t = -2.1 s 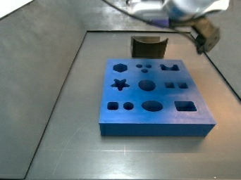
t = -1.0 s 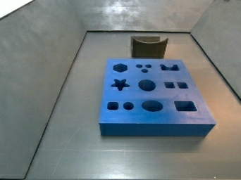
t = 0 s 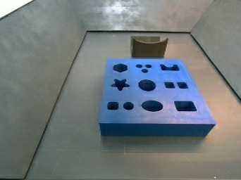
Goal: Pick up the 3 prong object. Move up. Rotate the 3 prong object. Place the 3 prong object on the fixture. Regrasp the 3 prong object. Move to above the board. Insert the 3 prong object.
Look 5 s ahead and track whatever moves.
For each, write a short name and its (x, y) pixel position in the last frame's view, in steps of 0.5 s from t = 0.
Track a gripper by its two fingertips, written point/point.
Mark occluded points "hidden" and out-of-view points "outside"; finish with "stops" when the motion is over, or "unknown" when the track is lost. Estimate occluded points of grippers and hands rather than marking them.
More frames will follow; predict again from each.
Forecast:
purple 3 prong object: hidden (114, 4) (113, 5) (128, 8) (142, 16) (145, 23) (147, 30) (147, 32) (146, 34) (145, 33) (144, 31)
gripper: outside outside outside outside outside (160, 21)/(144, 16) (155, 34)/(143, 27) (154, 32)/(144, 26) (152, 36)/(142, 30) (149, 37)/(139, 31) (150, 33)/(139, 27)

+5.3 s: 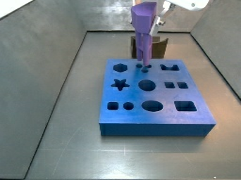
purple 3 prong object: (144, 29) (149, 25) (154, 20) (161, 17) (152, 26) (147, 30) (143, 33) (141, 35) stops
gripper: (150, 33)/(139, 27) (157, 27)/(145, 21) (161, 22)/(148, 16) (168, 15)/(155, 10) (158, 28)/(146, 23) (149, 35)/(138, 29) (146, 35)/(137, 29) (144, 37)/(136, 31) (146, 37)/(137, 31) stops

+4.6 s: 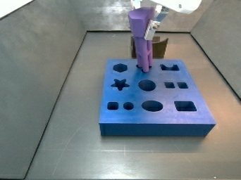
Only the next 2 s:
purple 3 prong object: (142, 35) (142, 36) (140, 38) (143, 38) (148, 39)
blue board with shaped holes: (153, 97) (153, 97) (153, 97) (152, 94) (155, 89)
gripper: (146, 38)/(137, 32) (146, 38)/(137, 32) (142, 42)/(134, 36) (148, 40)/(139, 35) (153, 42)/(145, 37)

